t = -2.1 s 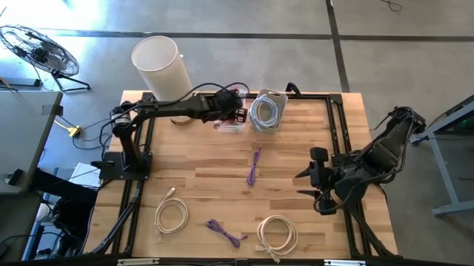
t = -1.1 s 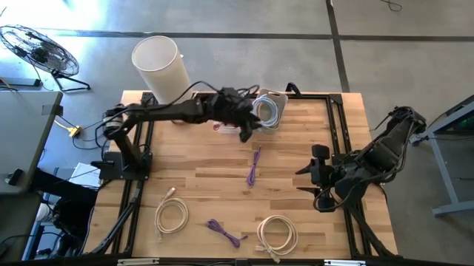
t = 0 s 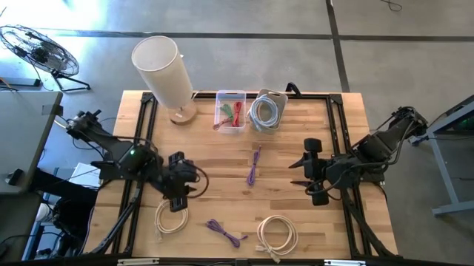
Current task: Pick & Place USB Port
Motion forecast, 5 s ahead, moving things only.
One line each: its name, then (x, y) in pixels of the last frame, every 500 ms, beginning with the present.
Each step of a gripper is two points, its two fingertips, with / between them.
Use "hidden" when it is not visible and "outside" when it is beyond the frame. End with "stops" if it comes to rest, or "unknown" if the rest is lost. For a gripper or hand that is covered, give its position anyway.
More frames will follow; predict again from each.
robot's left gripper: (195, 183)/(196, 190) (185, 191)/(187, 198) (182, 191)/(184, 198) (171, 200)/(172, 207) (169, 209)/(169, 216) (166, 215)/(166, 222) (163, 217)/(162, 225) (161, 215)/(160, 223) (160, 208)/(159, 218) (169, 206)/(166, 227) (179, 214)/(180, 234)
robot's right gripper: (291, 181)/(289, 168) (292, 184)/(290, 171) (292, 184)/(290, 171) (291, 186)/(289, 173) (284, 185)/(283, 172) (280, 195)/(279, 181) (279, 199)/(277, 186) stops

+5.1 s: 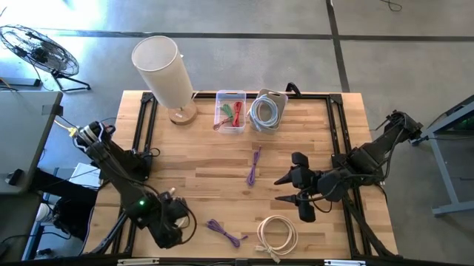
white coiled cable: (171, 215) (171, 215) (173, 213) (181, 208) (182, 196) (204, 177) (225, 195) (238, 192) (245, 190) (250, 184) (265, 174)
robot's left gripper: (176, 214)/(181, 233) (175, 217)/(182, 235) (178, 210)/(184, 227) (181, 219)/(181, 221) (182, 213)/(182, 215) (204, 203)/(204, 203) (219, 224)/(219, 225) (231, 213)/(230, 214) (237, 211)/(237, 212) (244, 203)/(243, 204) (248, 187)/(245, 196)
robot's right gripper: (276, 198)/(275, 184) (276, 198)/(275, 185) (275, 200)/(274, 187) (275, 200)/(274, 187) (277, 212)/(272, 198) (272, 206)/(268, 191) (261, 187)/(257, 167) (259, 188)/(255, 166) (258, 185)/(253, 164) (254, 171)/(253, 168) (257, 170)/(256, 168)

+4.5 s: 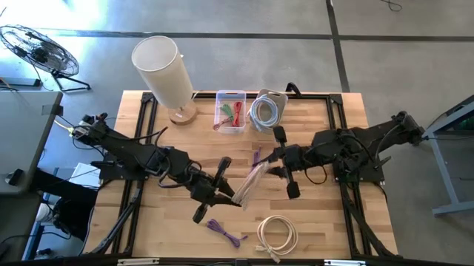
white coiled cable: (250, 184) (265, 174) (279, 164) (272, 132) (267, 110) (266, 104) (266, 103) (266, 105) (267, 107) (266, 108) (262, 110)
robot's left gripper: (244, 203)/(243, 204) (248, 187)/(245, 196) (237, 164)/(235, 176) (222, 153)/(221, 164) (215, 138)/(216, 149) (209, 140)/(209, 150) (206, 140)/(205, 150) stops
robot's right gripper: (254, 171)/(253, 168) (257, 170)/(256, 168) (286, 154)/(286, 151) (289, 119)/(289, 117) (274, 103)/(275, 102) (273, 97)/(274, 96) (274, 99)/(275, 98) (273, 101)/(274, 100) (274, 105)/(275, 104) (274, 105)/(276, 103) (271, 109)/(277, 102)

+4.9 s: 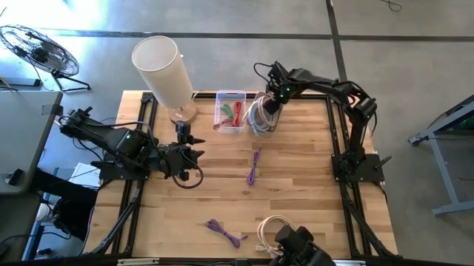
robot's left gripper: (205, 141)/(205, 151) (205, 140)/(204, 150) (204, 140)/(204, 150) (209, 154)/(207, 164) (210, 162)/(209, 172) (196, 158)/(196, 168) stops
robot's right gripper: (271, 108)/(277, 103) (275, 97)/(282, 90) (292, 117)/(294, 106) (306, 147)/(302, 133) (284, 156)/(278, 143) (278, 157)/(271, 151) (265, 168)/(258, 161) (263, 176)/(255, 171) (258, 173)/(250, 167) stops

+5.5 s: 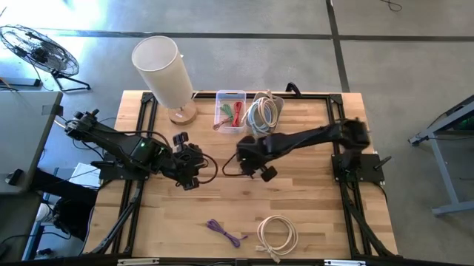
purple bundled cable: hidden (258, 144) (255, 154) (252, 152) (251, 153) (250, 153) (251, 151) (252, 149) (226, 128) (213, 100) (225, 100)
robot's left gripper: (202, 154)/(204, 164) (218, 147)/(220, 158) (237, 138)/(237, 150) (243, 148)/(240, 160) (250, 148)/(247, 160) (252, 149)/(249, 159) (250, 155)/(250, 156) (249, 153)/(249, 153) (224, 128)/(224, 128) (208, 99)/(208, 99) (226, 98)/(226, 98)
robot's right gripper: (252, 162)/(252, 162) (260, 144)/(260, 144) (263, 147)/(262, 147) (257, 146)/(257, 146) (251, 151)/(251, 151) (251, 151)/(251, 151) (251, 152)/(251, 151) (251, 147)/(251, 136) (271, 132)/(275, 116) (285, 128)/(290, 113) (286, 136)/(289, 121)

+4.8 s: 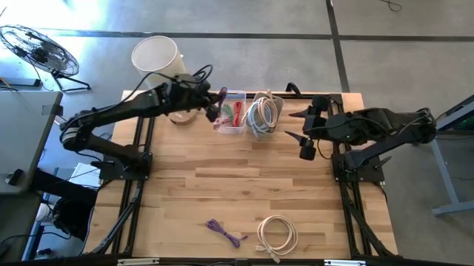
purple bundled cable: (221, 98) (230, 102) (231, 108) (234, 111) stops
robot's left gripper: (221, 97)/(221, 97) (229, 100)/(229, 100) (228, 99)/(232, 104) (246, 107)/(247, 114) (238, 152)/(234, 160) (224, 178)/(220, 187) (213, 202)/(207, 211) (207, 205)/(202, 214) stops
robot's right gripper: (285, 131)/(289, 116) (286, 139)/(288, 124) (286, 140)/(288, 125) (297, 170)/(293, 156) (300, 194)/(298, 183) (283, 217)/(278, 209) (274, 228)/(271, 214) (276, 227)/(277, 213) (280, 222)/(281, 209) (280, 227)/(280, 215) (280, 216)/(281, 208)

